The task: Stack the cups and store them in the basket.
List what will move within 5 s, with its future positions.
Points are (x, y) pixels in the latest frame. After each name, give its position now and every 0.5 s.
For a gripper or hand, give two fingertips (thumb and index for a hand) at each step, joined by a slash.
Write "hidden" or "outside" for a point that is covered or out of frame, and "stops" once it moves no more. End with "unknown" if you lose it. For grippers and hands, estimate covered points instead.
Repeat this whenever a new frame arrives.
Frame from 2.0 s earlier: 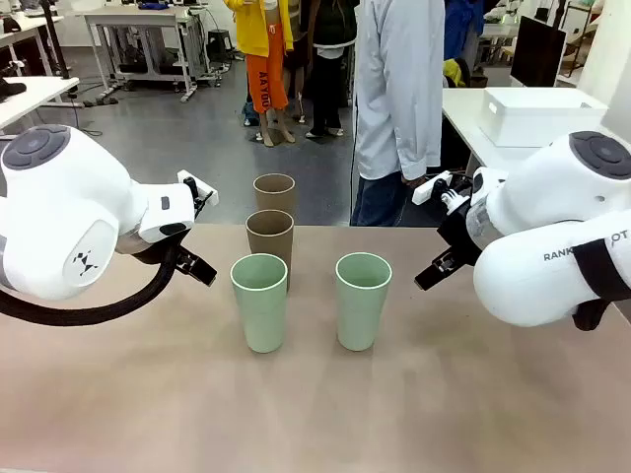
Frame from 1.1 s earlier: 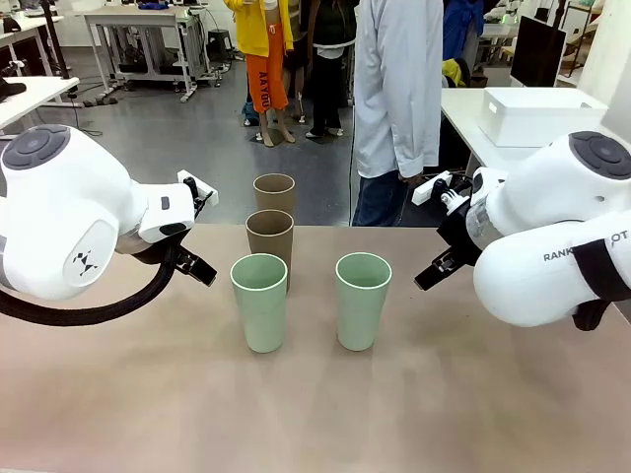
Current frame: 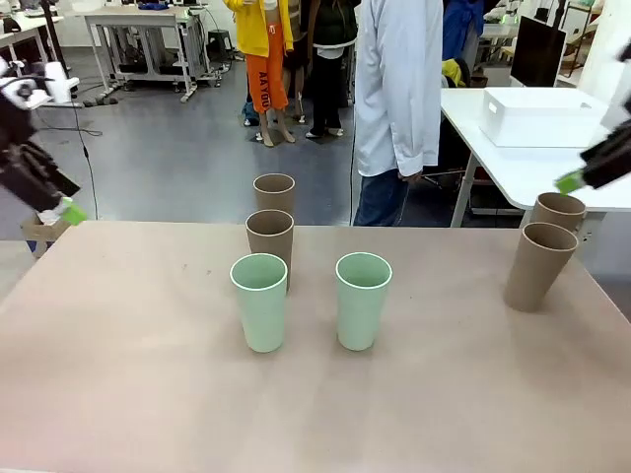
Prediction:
hand on the left: (421, 178)/(413, 183) (421, 178)/(413, 183) (416, 178)/(408, 182) (410, 178)/(402, 181) (380, 173)/(373, 177) (343, 193)/(334, 198) (275, 194)/(268, 201) (258, 215)/(253, 221) (249, 222)/(244, 228) (252, 226)/(246, 232) (257, 222)/(251, 228)
hand on the right: outside outside outside outside outside outside (390, 192)/(393, 196) (376, 213)/(379, 218) (381, 205)/(383, 210) (380, 208)/(383, 213) (376, 216)/(380, 221)
robot's left gripper: (78, 222)/(76, 194) (6, 245)/(25, 211) (8, 237)/(25, 204) stops
robot's right gripper: (584, 166)/(561, 191) (629, 185)/(622, 211) outside outside stops

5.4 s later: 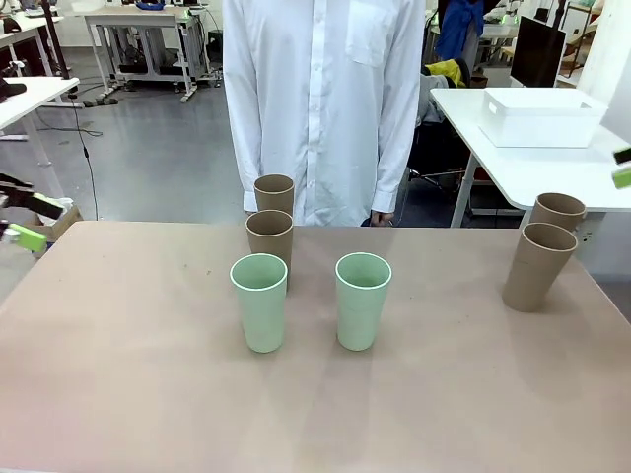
robot's left gripper: (44, 243)/(63, 213) (119, 256)/(140, 225) (137, 262)/(161, 227) (138, 269)/(161, 235) (163, 307)/(182, 269) (192, 323)/(210, 284) (193, 325)/(212, 286) (205, 315)/(220, 280) (218, 305)/(232, 270) (225, 308)/(239, 275) (239, 321)/(255, 289)
robot's right gripper: (613, 161)/(613, 180) (606, 142)/(622, 158) (620, 153)/outside (619, 160)/outside (595, 209)/(607, 222) (578, 222)/(591, 238) (576, 223)/(588, 240) (561, 230)/(574, 248) stops

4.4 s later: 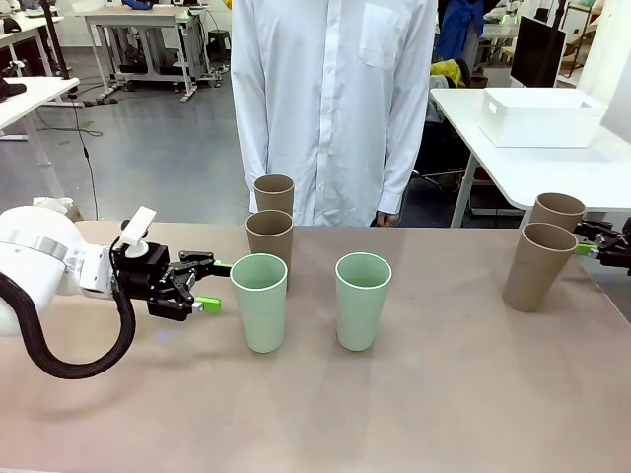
green cup: (260, 302) (260, 302) (260, 302) (261, 302) (262, 302) (264, 303) (265, 304) (268, 303) (269, 301) (269, 300) (260, 280)
brown cup: (547, 233) (547, 233) (547, 233) (547, 233) (546, 233) (544, 233) (542, 232) (541, 232) (540, 231) (539, 231) (555, 202)
robot's left gripper: (221, 306)/(236, 272) (239, 320)/(254, 288) (240, 323)/(257, 291) (245, 326)/(263, 293) (249, 326)/(267, 293) (258, 329)/(277, 296) (267, 330)/(286, 297) (272, 328)/(290, 295) (282, 319)/(293, 298) (276, 322)/(291, 294) (273, 316)/(289, 287)
robot's right gripper: (560, 230)/(573, 249) (559, 230)/(573, 249) (558, 231)/(571, 249) (553, 230)/(566, 248) (542, 229)/(555, 246) (536, 229)/(549, 246) (527, 229)/(541, 244) (525, 230)/(539, 246) (520, 230)/(528, 239) (521, 229)/(533, 243) (528, 220)/(540, 233)

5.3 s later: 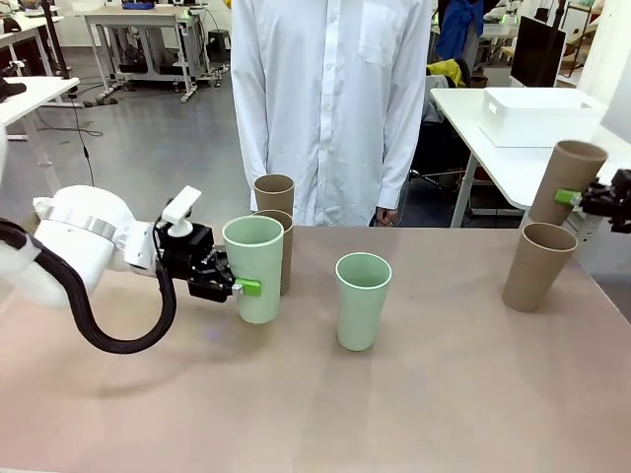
green cup: (254, 268) (225, 232) (172, 198) (128, 192) (118, 204) (123, 218) (118, 234) (127, 232) (133, 234) stops
brown cup: (564, 184) (586, 144) (596, 148) (583, 182) (573, 200) (557, 208) (524, 217) (512, 229) (515, 233) stops
hand on the left: (266, 219)/(260, 226) (267, 219)/(261, 226) (267, 219)/(261, 226) (267, 219)/(261, 226) (266, 219)/(260, 226) (265, 219)/(259, 226) (265, 219)/(259, 226) (265, 219)/(259, 226) (265, 219)/(259, 226) (261, 218)/(254, 224) (251, 215)/(241, 220)
hand on the right: (380, 219)/(385, 226) (380, 219)/(385, 226) (380, 220)/(385, 226) (380, 221)/(385, 227) (379, 221)/(384, 227) (379, 221)/(384, 227) (378, 221)/(383, 227) (378, 221)/(383, 227) (379, 221)/(384, 227) (389, 221)/(395, 226) (415, 219)/(423, 224)
robot's left gripper: (264, 292)/(281, 263) (236, 255)/(258, 224) (181, 213)/(206, 180) (131, 216)/(158, 185) (128, 221)/(155, 191) (136, 240)/(159, 208) (132, 257)/(154, 222) (142, 256)/(164, 221) (148, 255)/(169, 221) stops
robot's right gripper: (544, 185)/(554, 198) (565, 140)/(573, 152) (581, 143)/(592, 155) (550, 189)/(566, 209) (549, 192)/(565, 212) (526, 204)/(538, 227) (495, 213)/(505, 236) (480, 227)/(494, 247) (486, 229)/(505, 251) stops

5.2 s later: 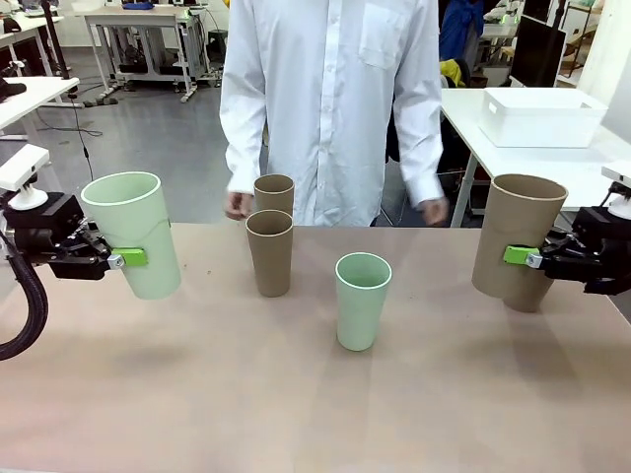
green cup: (362, 300) (362, 300) (362, 300) (362, 300) (362, 300) (362, 300) (362, 300) (383, 253) (437, 137) (488, 61) (528, 147)
brown cup: (275, 213) (275, 213) (257, 162) (180, 73) (107, 92) (116, 170) (126, 205) stops
brown cup: (270, 252) (270, 252) (270, 252) (270, 252) (270, 252) (270, 253) (270, 255) (253, 215) (211, 115) (169, 55) (124, 150)
brown cup: (538, 266) (538, 266) (535, 207) (545, 108) (562, 104) (543, 155) (525, 201) stops
hand on the left: (247, 214)/(236, 218) (266, 171)/(251, 189) (262, 125)/(251, 139) (193, 41)/(146, 39) (148, 72)/(53, 46) (153, 141)/(64, 125) (216, 160)/(155, 139) (279, 112)/(242, 79) (241, 53)/(187, 35) (203, 24)/(131, 17) (163, 121)/(73, 103)
hand on the right: (426, 218)/(434, 223) (504, 205)/(528, 214) (527, 171)/(566, 187) (529, 73)/(600, 79) (527, 64)/(617, 45) (509, 117)/(597, 100) (438, 156)/(502, 160) (374, 115)/(413, 126) (428, 51)/(477, 59) (477, 18)/(534, 22) (504, 107)/(565, 108)

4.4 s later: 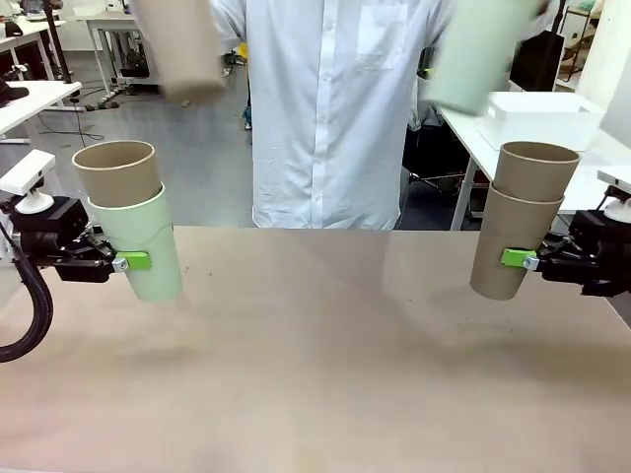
green cup: (480, 44) (520, 130) (537, 164) stops
brown cup: (177, 35) (133, 131) (115, 170) stops
hand on the left: (211, 5)/(143, 0) (171, 102)/(85, 86) (177, 157)/(101, 141) (213, 183)/(167, 176) (250, 210)/(234, 212) (262, 222)/(258, 226) (259, 223)/(253, 228) (259, 224)/(252, 228) (280, 224)/(274, 230) (330, 222)/(323, 228) (388, 204)/(381, 209)
hand on the right: (471, 0)/(527, 5) (499, 89)/(558, 91) (484, 144)/(534, 145) (441, 176)/(472, 178) (398, 207)/(410, 211) (379, 221)/(384, 225) (377, 224)/(382, 228) (377, 223)/(382, 228) (385, 201)/(389, 206) (388, 182)/(391, 187) outside

